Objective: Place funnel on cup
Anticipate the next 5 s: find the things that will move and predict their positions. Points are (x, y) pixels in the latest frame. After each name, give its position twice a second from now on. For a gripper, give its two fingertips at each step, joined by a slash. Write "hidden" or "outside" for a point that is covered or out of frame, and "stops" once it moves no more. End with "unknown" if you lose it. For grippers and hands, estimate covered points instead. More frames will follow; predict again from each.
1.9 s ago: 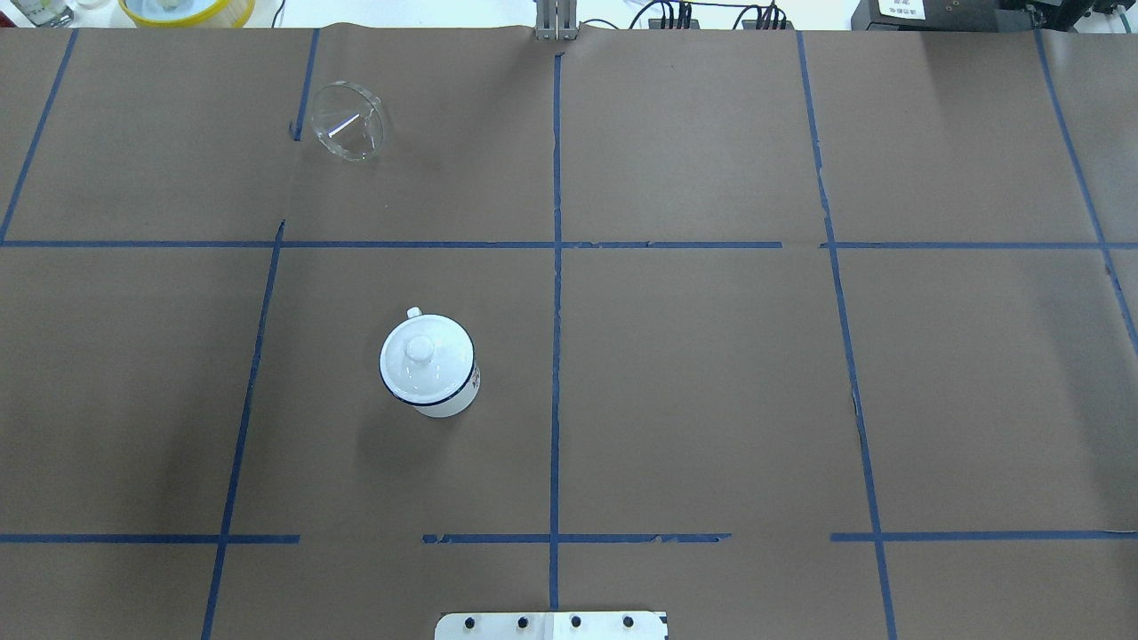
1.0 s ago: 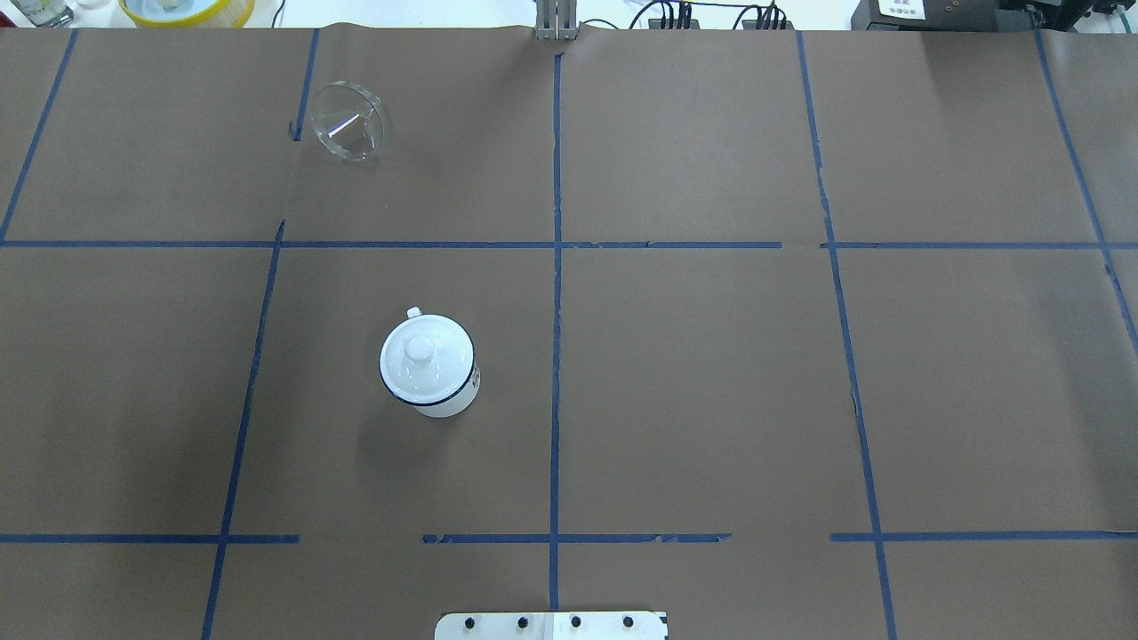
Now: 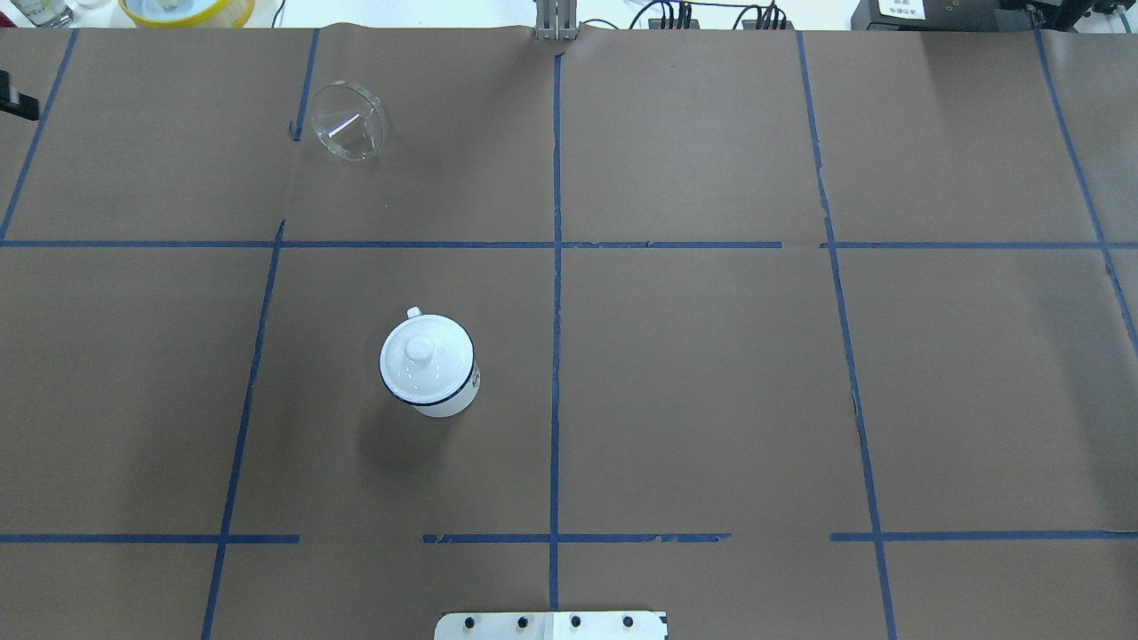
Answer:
white round lid with knob: (427, 357) (427, 357) (427, 357) (427, 357) (427, 357) (427, 357) (427, 357) (428, 357) (420, 353) (378, 364) (329, 379)
robot's left gripper: outside/(39, 114) (218, 187)/(289, 163) (369, 276)/(444, 252) (389, 334)/(464, 316) (382, 341)/(454, 325) (384, 343)/(455, 327) (404, 347)/(443, 338) (409, 347)/(441, 340) (403, 342)/(432, 335) (296, 336)/(330, 330) (240, 364)/(269, 361)

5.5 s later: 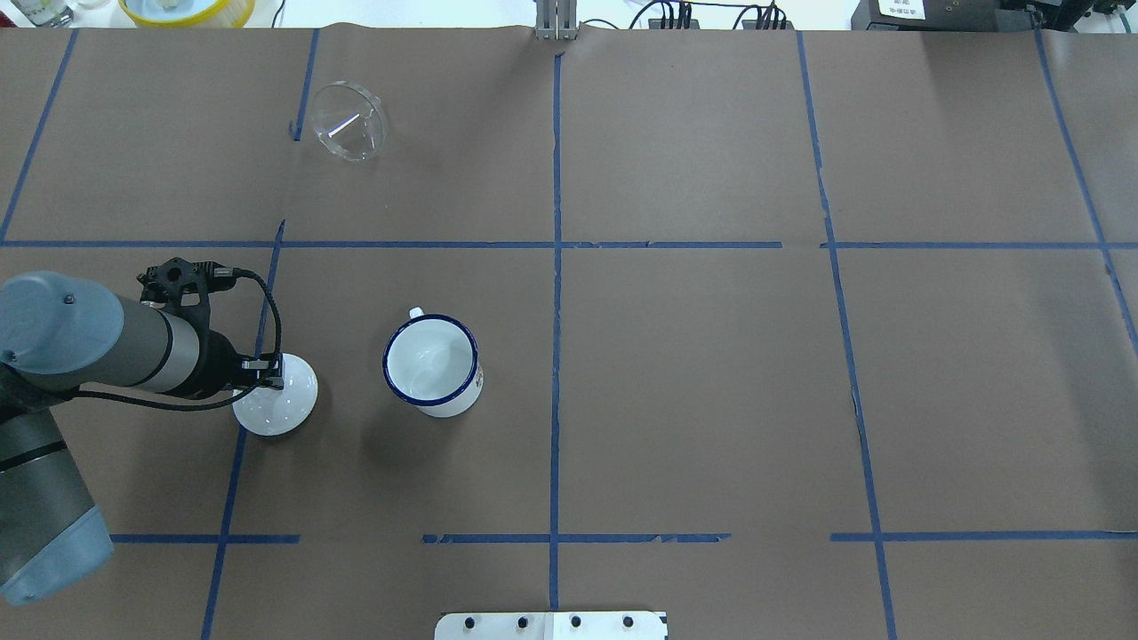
clear glass funnel: (349, 121) (349, 121) (349, 121) (349, 121) (349, 121) (349, 121) (349, 121) (349, 121) (349, 121) (354, 113) (361, 80)
robot's left gripper: (256, 384)/(281, 382) (253, 385)/(287, 382) (231, 380)/(298, 375) (250, 317)/(321, 306) (269, 235)/(328, 193) (316, 179)/(343, 122) (332, 140)/(341, 79) (337, 113)/(340, 52) (342, 112)/(344, 55) (349, 88)/(349, 76) (362, 40)/(362, 36)

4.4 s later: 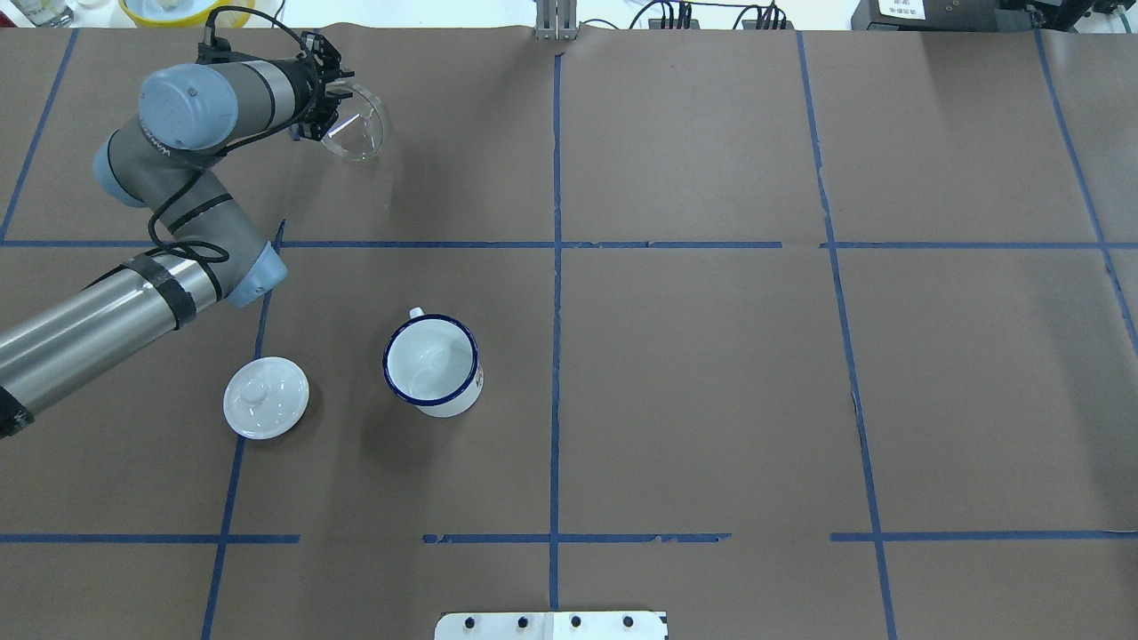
clear glass funnel: (352, 121) (359, 88) (368, 71) (380, 78) (415, 152) (430, 268) (424, 338) (425, 352) stops
robot's left gripper: (347, 94)/(349, 73) (359, 56)/(359, 53) (375, 13)/(376, 9) (397, 25)/(398, 21) (457, 105)/(460, 100) (483, 262)/(486, 260) (453, 319)/(456, 317) (454, 330)/(457, 328) (458, 329)/(462, 328) (460, 330)/(464, 328) (453, 338)/(475, 326)

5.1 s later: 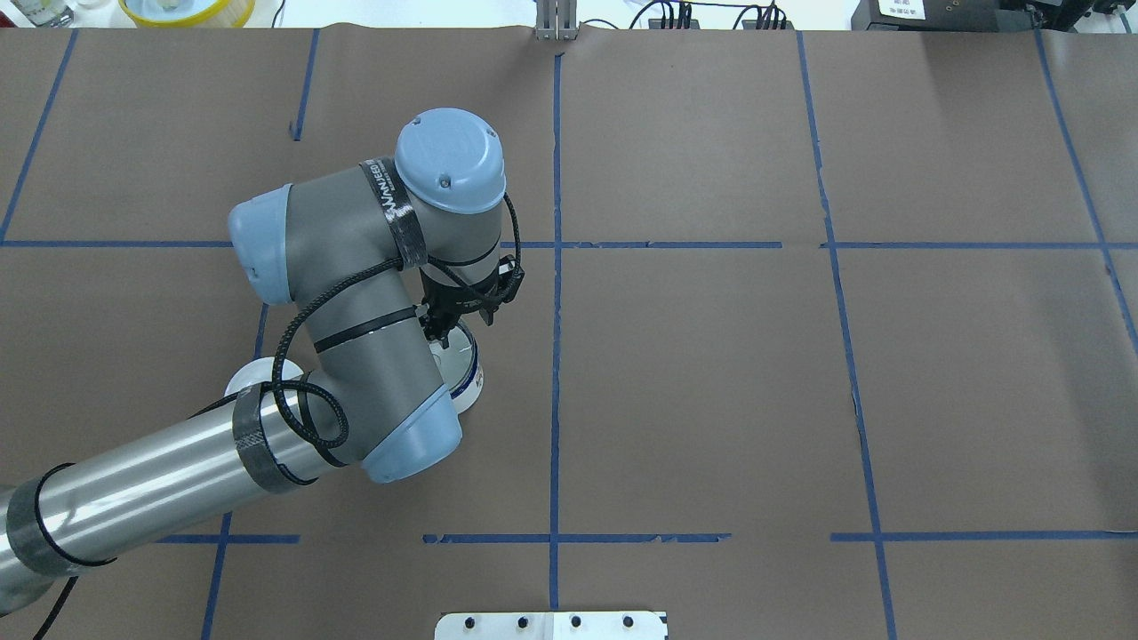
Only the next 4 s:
robot's left gripper: (448, 339)/(480, 323) (388, 309)/(463, 281) (187, 196)/(275, 184) outside outside outside outside outside outside

